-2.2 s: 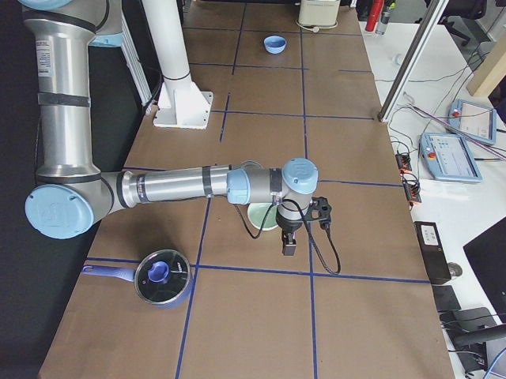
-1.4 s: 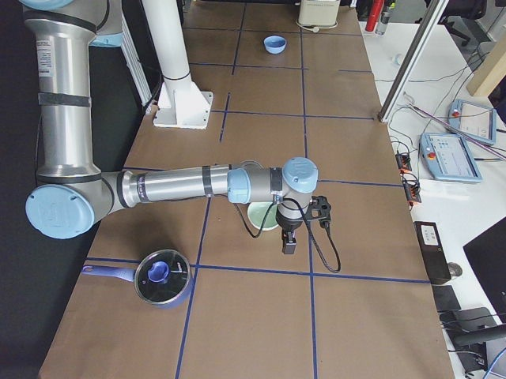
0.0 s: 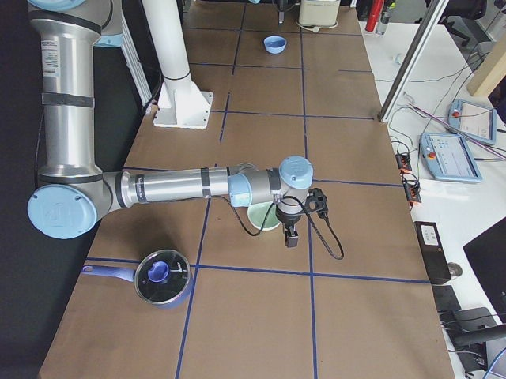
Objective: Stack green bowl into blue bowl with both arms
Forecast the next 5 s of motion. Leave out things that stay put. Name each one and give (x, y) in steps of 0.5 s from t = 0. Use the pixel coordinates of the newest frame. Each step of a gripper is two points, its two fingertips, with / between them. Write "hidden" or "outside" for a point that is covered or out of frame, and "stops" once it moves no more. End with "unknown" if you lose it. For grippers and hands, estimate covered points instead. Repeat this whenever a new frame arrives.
blue bowl: (274, 44) (274, 44) (274, 44) (274, 54) (273, 75) (272, 96) (271, 101) (270, 106) stops
robot's left gripper: (278, 22)/(279, 28) (274, 33)/(275, 40) (273, 40)/(274, 45) (276, 45)/(277, 46) (281, 64)/(282, 64) (269, 92)/(269, 93) (266, 100)/(267, 100) (266, 103)/(266, 104) (266, 103)/(267, 105) (271, 91)/(276, 95) (280, 80)/(286, 83)
robot's right gripper: (282, 219)/(288, 244) (281, 219)/(287, 243) (280, 219)/(287, 243) (280, 219)/(286, 242) (280, 218)/(287, 242) (280, 217)/(287, 241) (280, 216)/(287, 240) (280, 216)/(287, 240) (280, 215)/(287, 239) (279, 212)/(283, 235) (274, 212)/(276, 234)

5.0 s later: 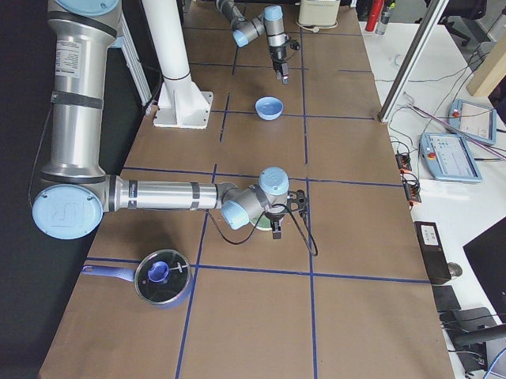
green bowl: (264, 215) (264, 215) (268, 197) (274, 158) (282, 102) (272, 96) (271, 98) (271, 101) (270, 104) hidden hidden
robot's left gripper: (280, 79)/(286, 83) (280, 79)/(286, 83) (280, 78)/(286, 82) (280, 73)/(286, 76) (279, 56)/(285, 58) (280, 49)/(287, 50) (280, 49)/(287, 50) (280, 49)/(287, 50) (280, 49)/(287, 50) (281, 49)/(287, 50) (283, 43)/(286, 46)
robot's right gripper: (273, 212)/(276, 234) (269, 218)/(271, 237) (269, 222)/(269, 225) (277, 170)/(277, 171) (279, 116)/(278, 117) (268, 107)/(268, 108) (269, 111)/(268, 111) (270, 111)/(269, 112) (272, 105)/(269, 113) (275, 101)/(270, 118) (284, 137)/(281, 155)

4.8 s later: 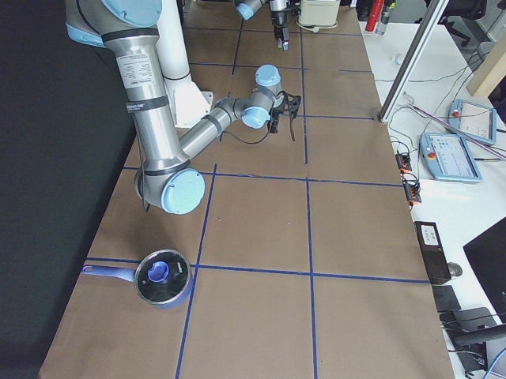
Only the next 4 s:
robot's left gripper: (281, 48)/(286, 50) (285, 32)/(285, 38) (289, 7)/(286, 15) outside stops
robot's right gripper: (280, 116)/(275, 133) (288, 165)/(288, 185) (290, 213)/(295, 236) (282, 237)/(291, 264) (284, 236)/(293, 263) (282, 234)/(291, 260) (274, 237)/(282, 263) (271, 243)/(278, 269) (271, 240)/(278, 267)

